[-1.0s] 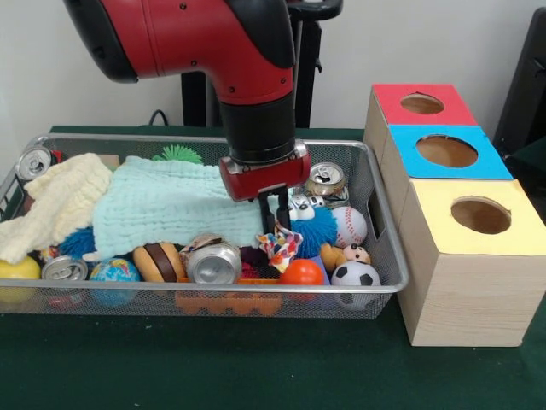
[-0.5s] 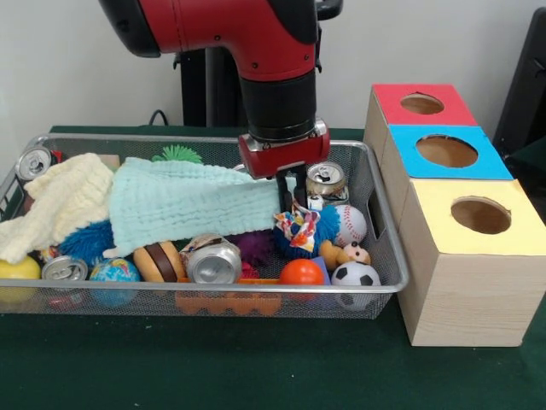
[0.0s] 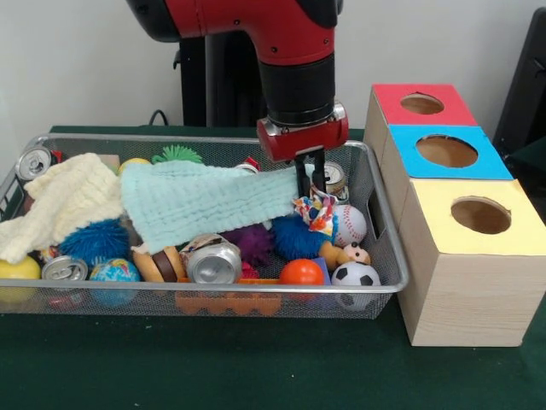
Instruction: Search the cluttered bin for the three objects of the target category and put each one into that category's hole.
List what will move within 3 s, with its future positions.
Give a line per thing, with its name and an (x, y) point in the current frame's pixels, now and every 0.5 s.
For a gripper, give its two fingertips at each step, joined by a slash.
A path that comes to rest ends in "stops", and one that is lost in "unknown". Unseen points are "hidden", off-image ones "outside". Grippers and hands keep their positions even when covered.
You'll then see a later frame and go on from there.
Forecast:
mint green cloth: (208, 200) (231, 196) (248, 194) (251, 196) (254, 198) stops
crumpled multicolored wrapper: (317, 211) (344, 200) (360, 196) (358, 200) (353, 210) (353, 213) (365, 220)
gripper: (310, 199)/(310, 199) (334, 189)/(334, 189) (358, 182)/(358, 182) (346, 184)/(346, 184) (357, 186)/(329, 194) (358, 191)/(329, 199) (368, 195)/(338, 203)

